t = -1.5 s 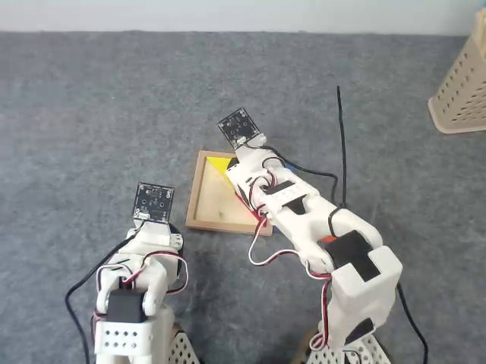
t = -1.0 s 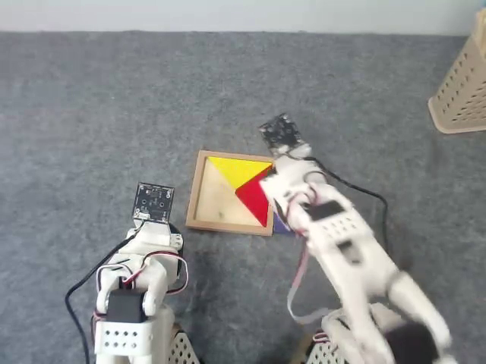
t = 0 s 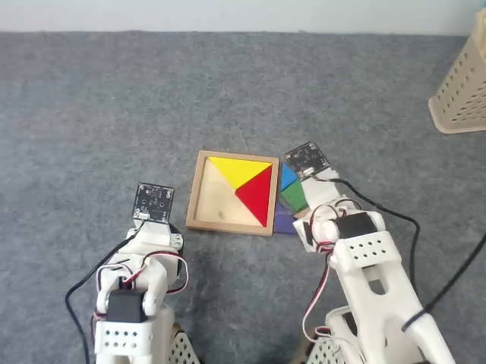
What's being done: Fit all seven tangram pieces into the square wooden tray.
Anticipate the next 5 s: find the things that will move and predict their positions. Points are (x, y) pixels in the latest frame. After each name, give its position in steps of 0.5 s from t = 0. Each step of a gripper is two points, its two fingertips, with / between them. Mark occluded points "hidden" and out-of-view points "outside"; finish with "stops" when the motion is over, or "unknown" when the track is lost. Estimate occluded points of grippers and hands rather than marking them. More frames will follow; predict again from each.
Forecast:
orange parallelogram: hidden hidden hidden (317, 231) (317, 231) (317, 231) hidden hidden hidden (317, 226) (292, 214)
right gripper: (310, 217)/(317, 213) (312, 224)/(321, 215) (314, 231)/(325, 216) (316, 237)/(329, 218) (314, 236)/(327, 217) (313, 236)/(327, 217) (313, 236)/(327, 217) (313, 236)/(327, 218) (314, 235)/(326, 219) (310, 230)/(323, 216) (280, 218)/(292, 205)

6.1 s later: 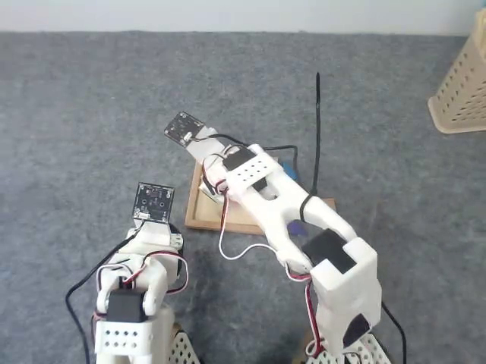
square wooden tray: (232, 193) (232, 193) (232, 193) (240, 191) (252, 189) (265, 187) (270, 187) stops
large yellow triangle: hidden (238, 170) (238, 170) (244, 169) (254, 166) (263, 164) stops
large red triangle: hidden (257, 194) (257, 194) (264, 191) (276, 186) (288, 182) hidden hidden hidden (292, 182) (292, 182)
orange parallelogram: hidden (219, 186) (219, 186) (226, 185) (238, 185) (250, 184) (254, 182) (251, 178) (248, 174) (250, 195) (251, 199)
small tan triangle: (326, 208) hidden hidden hidden hidden hidden hidden hidden hidden hidden (341, 212)
small blue triangle: (287, 174) hidden (287, 174) hidden hidden hidden hidden hidden (316, 170) stops
purple triangle: (286, 222) (286, 222) hidden hidden hidden (320, 228) (320, 229) (321, 230) (321, 231) hidden hidden
right gripper: (214, 191)/(226, 177) (229, 189)/(243, 176) (253, 201)/(266, 192) (271, 208)/(282, 201) (286, 204)/(296, 199) (301, 200)/(310, 197) (294, 194)/(301, 192) (271, 187)/(277, 183) (248, 180)/(254, 175) (261, 203)/(268, 199) (268, 203)/(274, 198)

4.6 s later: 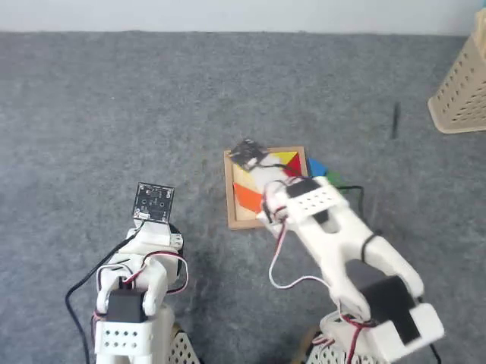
orange parallelogram: (251, 199) (251, 199) (251, 195) (270, 201) (274, 202) (274, 202) (272, 201) (264, 204) (269, 206) (281, 208) (281, 208)
right gripper: (264, 208)/(270, 203) (264, 201)/(270, 196) (255, 198)/(260, 193) (280, 197)/(286, 191) (278, 204)/(284, 198) (273, 208)/(279, 202) (274, 205)/(280, 200) (264, 208)/(270, 203) (272, 208)/(278, 204) (294, 208)/(300, 203) (320, 215)/(328, 207)

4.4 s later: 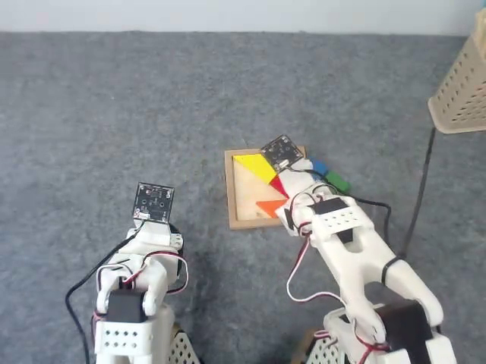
green square: (334, 185) (333, 186) (333, 187) (332, 185) (331, 182) (329, 179) hidden hidden (329, 177) stops
right gripper: (289, 207)/(295, 202) (315, 214)/(322, 206) (336, 219)/(346, 208) (336, 216)/(350, 202) (336, 213)/(350, 199) (333, 202)/(346, 189) (326, 204)/(340, 190) (323, 209)/(336, 195) (324, 207)/(334, 196) (301, 195)/(309, 183) (264, 199)/(270, 186)

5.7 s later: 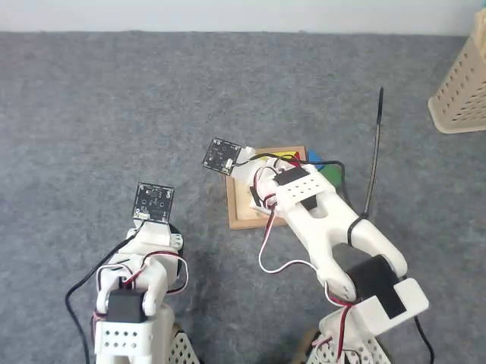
right gripper: (263, 202)/(269, 188) (260, 194)/(268, 180) (260, 193)/(268, 181) (273, 188)/(279, 180) (267, 196)/(273, 188) (302, 186)/(312, 174) (322, 182)/(338, 166) (325, 179)/(342, 162) (307, 179)/(323, 163) (255, 190)/(271, 173) (243, 192)/(260, 175)

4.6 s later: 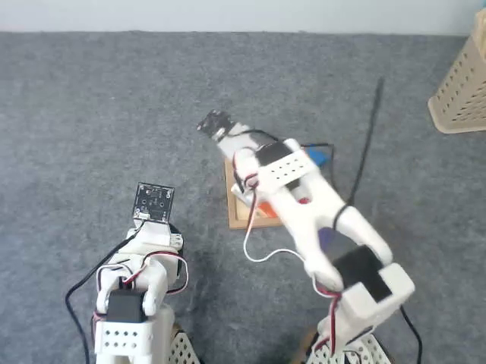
right gripper: (245, 192)/(260, 175) (243, 192)/(260, 175) (247, 188)/(264, 171) (271, 170)/(286, 157) (292, 155)/(305, 146) (326, 196)/(336, 192) (343, 218)/(351, 216) stops

